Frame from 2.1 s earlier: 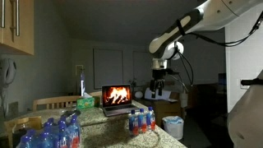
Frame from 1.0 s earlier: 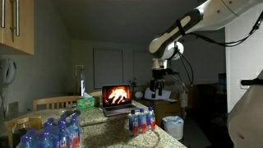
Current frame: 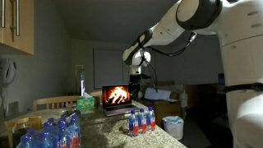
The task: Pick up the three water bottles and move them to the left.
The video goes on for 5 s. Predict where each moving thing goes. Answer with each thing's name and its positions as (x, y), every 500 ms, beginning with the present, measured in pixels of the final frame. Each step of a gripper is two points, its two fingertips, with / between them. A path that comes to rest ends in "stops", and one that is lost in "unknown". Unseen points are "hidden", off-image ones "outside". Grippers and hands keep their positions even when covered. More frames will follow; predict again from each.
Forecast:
Fiji water bottle: (134, 124) (134, 124) (134, 124) (134, 124) (134, 124) (134, 125) (134, 125) (134, 125) (132, 125) (124, 126) (116, 127)
gripper: (137, 97)/(132, 99) (136, 97)/(131, 99) (132, 105)/(125, 108) (130, 110)/(122, 113) (130, 106)/(121, 108) (134, 108)/(124, 110) (137, 112)/(127, 113) (137, 114)/(130, 115) (137, 115)/(133, 115) (135, 114)/(132, 115) (125, 111)/(122, 112)

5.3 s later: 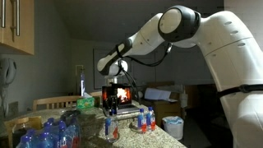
Fiji water bottle: (111, 128) (102, 135) (92, 143) (91, 144) (95, 144) stops
gripper: (116, 114)/(112, 115) (100, 123)/(96, 126) (94, 127)/(91, 130) (92, 128)/(90, 131) (98, 129)/(94, 135) (99, 129)/(94, 138) (93, 114)/(86, 121) (114, 101)/(105, 105) (141, 98)/(132, 100) (144, 104)/(135, 106) (145, 108)/(135, 109)

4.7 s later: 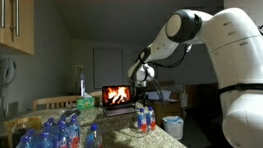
Fiji water bottle: (142, 122) (142, 122) (142, 122) (141, 122) (140, 121) (132, 118) (124, 116) (111, 122) (104, 131) (98, 134) (98, 135)
gripper: (144, 107)/(135, 108) (146, 108)/(135, 109) (146, 109)/(135, 110) (144, 111)/(136, 112) (142, 112)/(138, 112) (139, 111)/(135, 111) (125, 106)/(121, 107) (111, 111)/(108, 113) (104, 118)/(101, 120) (98, 121)/(95, 124) (98, 122)/(95, 124)

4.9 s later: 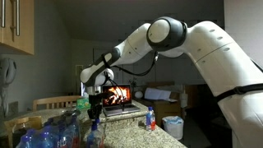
Fiji water bottle: (98, 135) (101, 133) (102, 133) (103, 135) stops
gripper: (98, 122)/(95, 124) (100, 120)/(97, 122) (102, 119)/(100, 121) (103, 121)/(100, 123) (103, 123)/(100, 125) (102, 123)/(99, 125) (103, 123)/(98, 126) (104, 120)/(96, 126) (106, 110)/(98, 115) (132, 102)/(123, 104) (151, 102)/(142, 104)

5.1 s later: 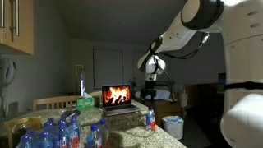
Fiji water bottle: (151, 120) (151, 120) (151, 120) (151, 120) (151, 120) (150, 120) (150, 120) (150, 120) (149, 120) (146, 121) (138, 119)
gripper: (152, 103)/(143, 104) (151, 104)/(144, 105) (152, 104)/(144, 105) (152, 107)/(145, 108) (150, 110)/(144, 111) (148, 111)/(146, 111) (149, 110)/(145, 110) (151, 109)/(143, 109) (151, 111)/(144, 111) (148, 111)/(145, 111) (141, 109)/(138, 109)

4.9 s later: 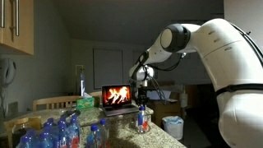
Fiji water bottle: (143, 120) (125, 116) (111, 118) (107, 122) (107, 126) (108, 130) (109, 130) stops
gripper: (144, 110)/(141, 110) (126, 105)/(123, 106) (113, 107)/(109, 108) (108, 111)/(105, 112) (108, 114)/(104, 115) (109, 117)/(105, 119) (110, 117)/(106, 119) (110, 117)/(106, 118) (112, 115)/(104, 118) (113, 112)/(103, 116) (119, 101)/(109, 104)

